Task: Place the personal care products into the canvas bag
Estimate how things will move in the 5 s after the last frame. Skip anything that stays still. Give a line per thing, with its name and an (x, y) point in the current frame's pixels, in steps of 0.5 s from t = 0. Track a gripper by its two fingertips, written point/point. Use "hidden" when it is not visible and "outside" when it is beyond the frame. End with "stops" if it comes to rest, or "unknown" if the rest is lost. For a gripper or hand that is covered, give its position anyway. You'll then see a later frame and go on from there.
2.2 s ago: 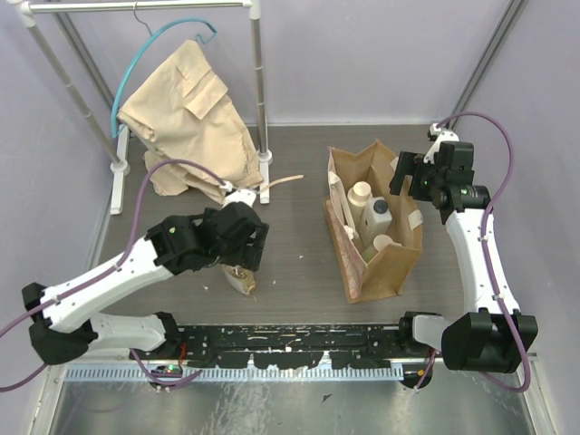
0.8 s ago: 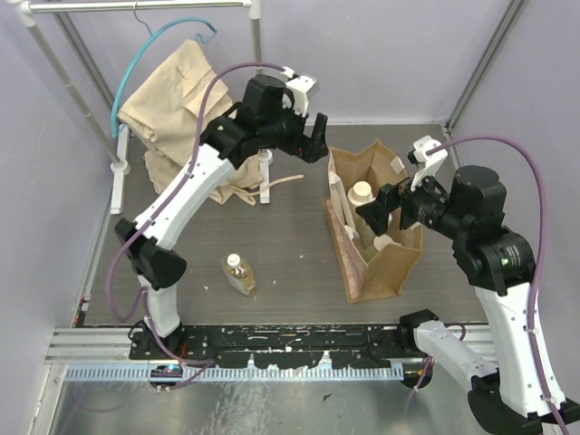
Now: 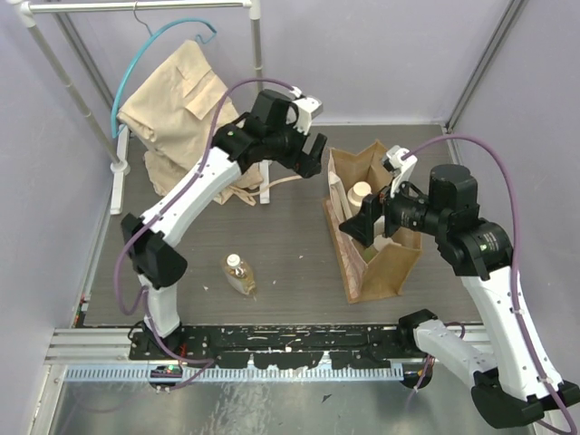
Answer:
amber bottle with white cap: (239, 275) (239, 275) (239, 275) (239, 275) (239, 275) (246, 274) (279, 267) hidden hidden hidden hidden
robot's left gripper: (295, 152)/(320, 169) (245, 149)/(275, 162) (237, 153)/(267, 163) (238, 153)/(268, 164) (236, 154)/(266, 164) (236, 157)/(265, 167) (243, 155)/(270, 164) (249, 157)/(275, 165) (266, 158)/(291, 169) (312, 159)/(335, 172) (319, 172)/(342, 185)
robot's right gripper: (340, 225)/(363, 204) (283, 260)/(301, 232) (246, 282)/(264, 252) (228, 287)/(245, 257) (225, 286)/(240, 258) (230, 280)/(241, 262) (271, 253)/(287, 235) (335, 193)/(360, 181) (375, 188)/(402, 184) (371, 214)/(395, 210) (382, 220)/(407, 220)

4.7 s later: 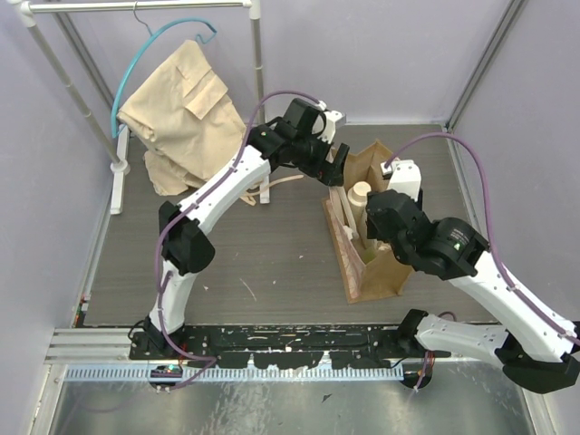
robot's right gripper: (375, 217)/(400, 215) (386, 220)/(411, 222) (384, 221)/(410, 223) (379, 217)/(403, 218) (356, 222)/(379, 215) (343, 240)/(363, 231) (346, 247)/(366, 241) (344, 246)/(363, 241) (343, 243)/(362, 239) (341, 244)/(373, 239) (342, 231)/(377, 225)

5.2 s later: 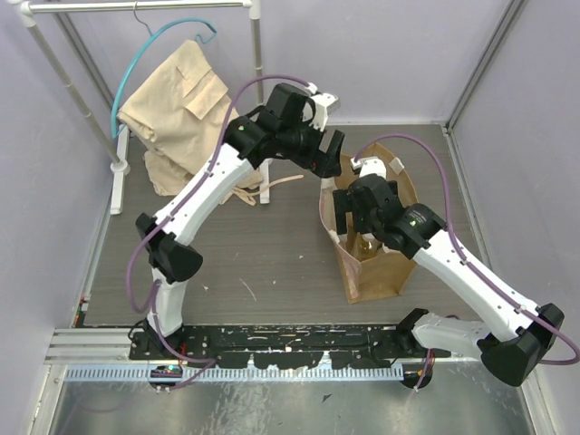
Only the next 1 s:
robot's left gripper: (315, 157)/(340, 172) (269, 173)/(297, 186) (227, 198)/(259, 207)
robot's right gripper: (342, 220)/(378, 213) (347, 189)/(385, 181) (375, 171)/(411, 169)

